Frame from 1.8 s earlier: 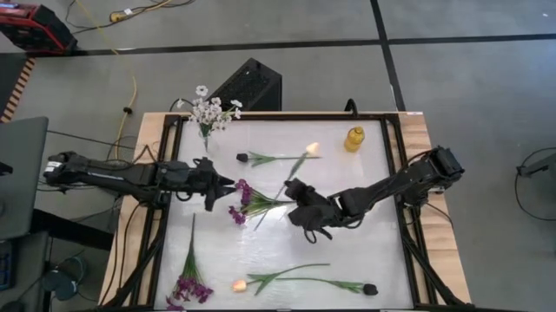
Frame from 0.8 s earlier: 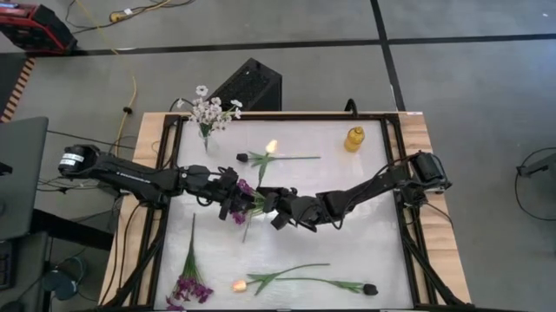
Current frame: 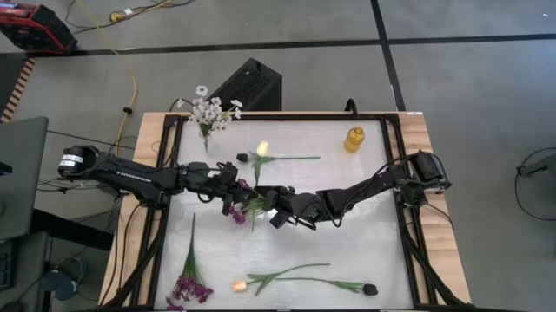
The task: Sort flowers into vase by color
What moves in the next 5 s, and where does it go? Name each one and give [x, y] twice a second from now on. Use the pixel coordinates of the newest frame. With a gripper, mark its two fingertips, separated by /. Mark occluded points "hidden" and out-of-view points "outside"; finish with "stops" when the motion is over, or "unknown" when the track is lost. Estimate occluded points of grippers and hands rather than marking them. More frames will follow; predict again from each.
peach tulip: [258, 180] [246, 165] [216, 145] [186, 125] [185, 117] [186, 111] [190, 118] [192, 123] [192, 128] [194, 133] [197, 135]
robot's left gripper: [258, 194]/[258, 194] [248, 181]/[248, 181] [216, 153]/[216, 153] [192, 130]/[192, 130] [189, 120]/[189, 120] [191, 117]/[191, 117] [194, 123]/[194, 123] [197, 129]/[197, 129] [193, 129]/[198, 132] [195, 139]/[203, 145] [205, 181]/[208, 187]
robot's right gripper: [257, 188]/[255, 188] [261, 184]/[259, 178] [282, 170]/[284, 160] [284, 170]/[285, 160] [284, 168]/[285, 159] [284, 168]/[285, 159] [283, 169]/[285, 160] [283, 168]/[285, 159] [284, 169]/[285, 160] [283, 186]/[282, 177] [292, 230]/[288, 221]

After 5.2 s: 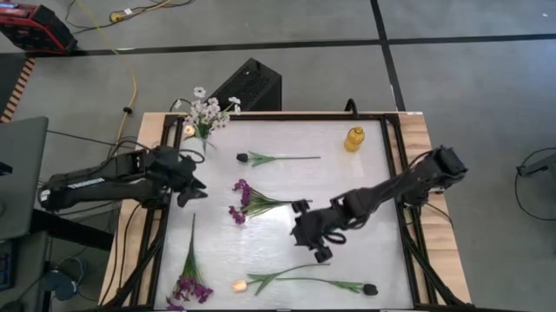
peach tulip: [273, 277] [273, 277] [273, 277] [273, 274] [271, 256] [264, 239] [264, 205] [251, 201] [246, 199] [244, 200] [225, 182]
robot's left gripper: [205, 189]/[207, 196] [210, 207]/[208, 216] [215, 221]/[212, 233] [219, 235]/[215, 247] [225, 238]/[221, 250] [228, 230]/[226, 243] [245, 207]/[245, 221] [255, 192]/[256, 206] [255, 194]/[254, 208] [255, 201]/[255, 202] [240, 185]/[240, 185]
robot's right gripper: [294, 244]/[290, 233] [294, 265]/[289, 256] [295, 273]/[291, 264] [295, 268]/[293, 265] [285, 238]/[285, 237] [288, 231]/[288, 231] [277, 200]/[277, 200] [259, 197]/[259, 196] [259, 196]/[259, 196] [259, 199]/[258, 195] [261, 204]/[258, 192]

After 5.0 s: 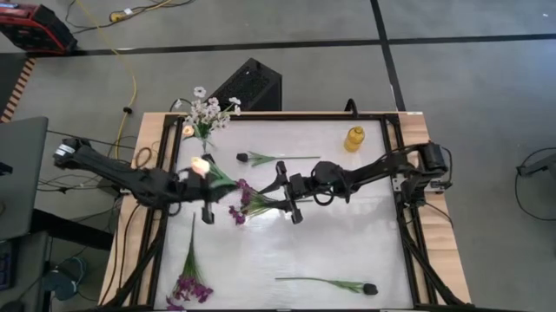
peach tulip: [225, 182] [188, 151] [166, 126] [146, 105] [149, 101] [161, 89] [149, 86] [151, 95] [171, 107] stops
robot's left gripper: [240, 185]/[240, 185] [209, 161]/[209, 161] [185, 127]/[185, 127] [161, 101]/[161, 101] [162, 94]/[162, 94] [161, 71]/[161, 71] [151, 78]/[151, 78] [154, 98]/[154, 98] [176, 112]/[176, 112] stops
robot's right gripper: [261, 204]/[258, 192] [264, 209]/[260, 196] [263, 206]/[260, 193] [263, 207]/[260, 193] [263, 207]/[260, 193] [263, 207]/[260, 193] [264, 210]/[261, 197] stops

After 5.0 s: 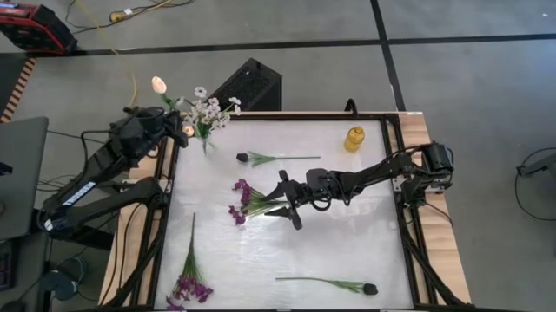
peach tulip: [175, 108] [178, 109] [185, 112] [189, 118] [191, 121] [191, 122] stops
robot's left gripper: [179, 112]/[179, 112] [183, 115]/[183, 115] [188, 117]/[188, 117] [194, 125]/[194, 125] [195, 125]/[195, 125] [195, 125]/[195, 125] [189, 124]/[196, 128] [180, 129]/[188, 135] [178, 121]/[186, 126] stops

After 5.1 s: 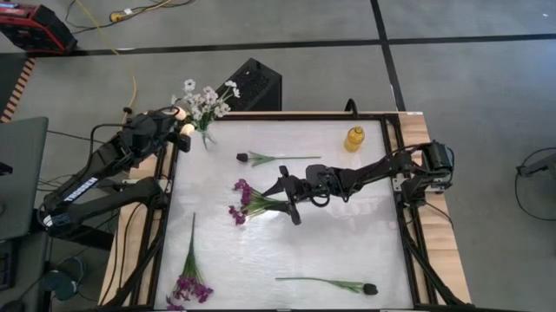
robot's left gripper: [176, 120]/[185, 124] [178, 121]/[181, 122] [181, 121]/[181, 121] [174, 119]/[174, 119] [184, 147]/[184, 147] [201, 168]/[201, 168] [209, 182]/[209, 182] [218, 193]/[218, 193] [224, 199]/[224, 199] stops
robot's right gripper: [264, 209]/[261, 196] [264, 209]/[261, 196] [254, 197]/[253, 184] [225, 174]/[226, 162] [236, 187]/[235, 175] [279, 204]/[279, 192] [280, 207]/[280, 195] [282, 211]/[282, 200] [277, 207]/[278, 195] [276, 208]/[276, 197] [279, 206]/[279, 203]

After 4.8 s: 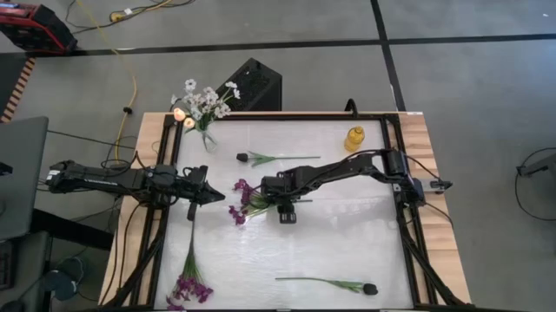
purple flower bunch: [260, 202] [256, 199] [286, 164] [325, 120] [356, 85] [355, 89] [356, 103] [358, 110] stops
robot's left gripper: [224, 198]/[224, 198] [224, 198]/[224, 198] [224, 199]/[224, 199] [224, 198]/[224, 198] [224, 196]/[224, 196] [224, 195]/[224, 195] [224, 195]/[224, 195] [224, 193]/[224, 193] [224, 191]/[224, 191] [224, 196]/[224, 196] [212, 209]/[212, 209]
robot's right gripper: [280, 209]/[279, 199] [277, 201]/[277, 201] [296, 169]/[297, 169] [339, 117]/[340, 117] [355, 105]/[355, 105] [356, 110]/[356, 110] [355, 117]/[362, 114] [355, 133]/[366, 126] [346, 150]/[355, 140] [306, 186]/[310, 173] [271, 220]/[269, 205]

